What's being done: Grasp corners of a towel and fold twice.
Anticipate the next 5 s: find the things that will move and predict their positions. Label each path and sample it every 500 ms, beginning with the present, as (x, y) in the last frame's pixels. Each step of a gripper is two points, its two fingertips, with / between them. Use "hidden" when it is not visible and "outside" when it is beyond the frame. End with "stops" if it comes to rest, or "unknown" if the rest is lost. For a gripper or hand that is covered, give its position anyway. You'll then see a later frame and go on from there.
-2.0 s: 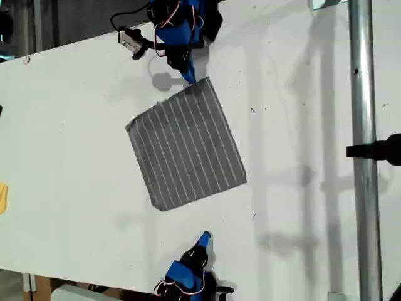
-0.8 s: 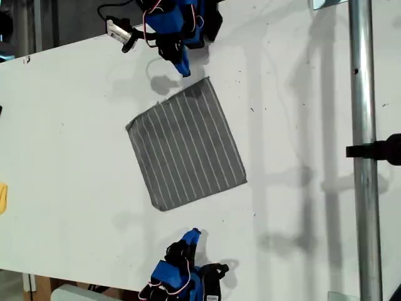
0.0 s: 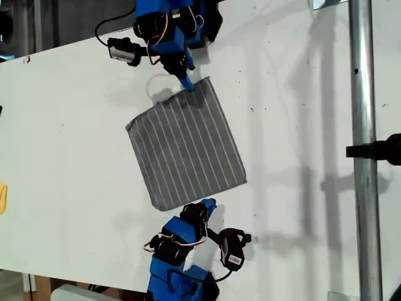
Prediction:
robot's left gripper: (213, 198)/(213, 199) (213, 199)/(213, 200) (215, 200)/(215, 201) (217, 201)/(217, 205) (217, 202)/(217, 206) (217, 204)/(217, 208) (218, 205)/(218, 209) stops
robot's right gripper: (191, 68)/(190, 84) (198, 77)/(198, 93) (199, 84)/(199, 89) (201, 87)/(201, 88) (196, 78)/(198, 94) (201, 76)/(202, 90) (204, 68)/(205, 79) (205, 71)/(205, 82) (206, 80)/(206, 83) (207, 84)/(207, 85) (204, 83)/(205, 85)

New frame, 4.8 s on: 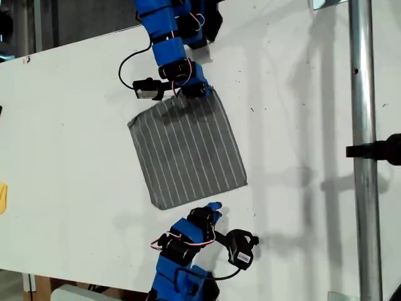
grey striped towel: (187, 147) (188, 147) (188, 147) (188, 147) (189, 145) (190, 143) (190, 143) (190, 143) (188, 146) (188, 156) (190, 162)
robot's left gripper: (219, 206)/(218, 211) (220, 207)/(219, 212) (220, 207)/(219, 212) (220, 207)/(219, 212) (220, 209)/(220, 214) (220, 210)/(219, 215) (220, 192)/(215, 202) (230, 175)/(224, 185) (232, 184)/(231, 187) (229, 207)/(229, 208) (229, 208)/(229, 208)
robot's right gripper: (205, 83)/(205, 83) (202, 80)/(203, 95) (201, 79)/(201, 90) (202, 75)/(204, 97) (204, 80)/(205, 90) (206, 82)/(206, 82) (206, 83)/(206, 83) (206, 83)/(206, 83) (207, 84)/(207, 84) (210, 93)/(210, 93) (213, 97)/(213, 97)

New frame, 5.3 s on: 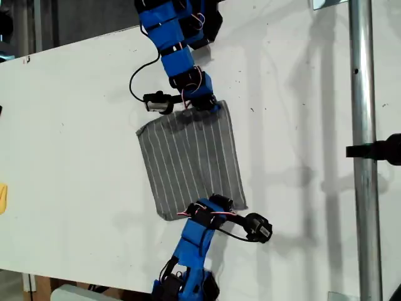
grey striped towel: (191, 162) (189, 165) (187, 168) (185, 171) (180, 174) (176, 176) stops
robot's left gripper: (229, 206)/(229, 207) (228, 207)/(228, 208) (237, 208)/(236, 209) (194, 217)/(194, 217) (170, 223)/(170, 223) (182, 216)/(182, 217) (189, 221)/(189, 231) (188, 242)/(189, 246) (208, 234)/(208, 234) (218, 237)/(218, 237) (220, 238)/(220, 238)
robot's right gripper: (213, 97)/(214, 97) (212, 99)/(212, 99) (208, 103)/(208, 104) (160, 131)/(160, 131) (132, 137)/(132, 137) (155, 131)/(155, 131) (160, 126)/(162, 138) (156, 95)/(158, 114) (188, 69)/(184, 88) (171, 87)/(168, 108) (161, 119)/(160, 140)

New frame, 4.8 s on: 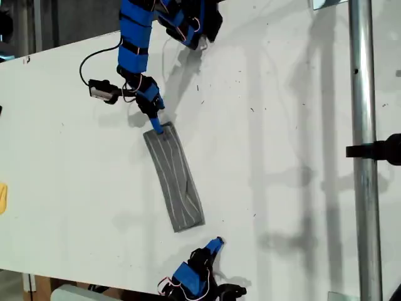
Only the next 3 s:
grey striped towel: (175, 177) (176, 173) (180, 139) (192, 121) (192, 137) stops
robot's right gripper: (161, 106)/(159, 127) (165, 137)/(165, 153) (168, 96)/(168, 97) (178, 94)/(178, 94) (168, 142)/(167, 156) (180, 91)/(180, 93) (192, 78)/(192, 80)

